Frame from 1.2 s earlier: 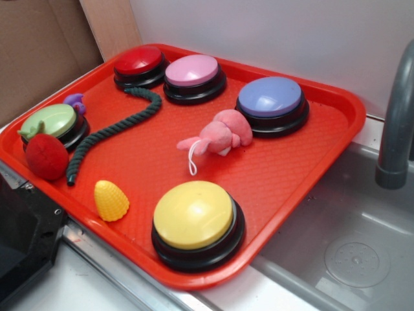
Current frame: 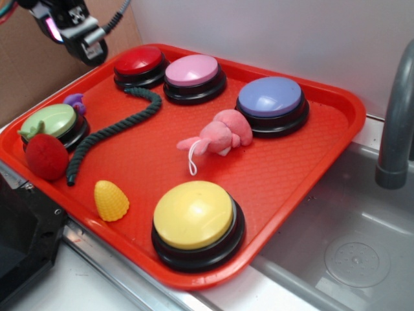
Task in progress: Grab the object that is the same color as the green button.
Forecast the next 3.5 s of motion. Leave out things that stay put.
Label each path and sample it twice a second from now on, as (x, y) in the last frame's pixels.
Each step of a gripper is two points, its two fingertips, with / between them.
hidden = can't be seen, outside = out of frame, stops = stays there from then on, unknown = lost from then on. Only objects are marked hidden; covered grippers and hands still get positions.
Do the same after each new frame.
dark green rope: (118, 128) (118, 128) (118, 128) (118, 128) (118, 130) (117, 130) (110, 111) (102, 93)
robot's right gripper: (81, 52)/(107, 69) (116, 84)/(142, 103) (128, 115)/(155, 136) (130, 131)/(156, 152) (138, 136)/(155, 149) (143, 138)/(150, 143) (136, 134)/(144, 138) (125, 66)/(135, 69)

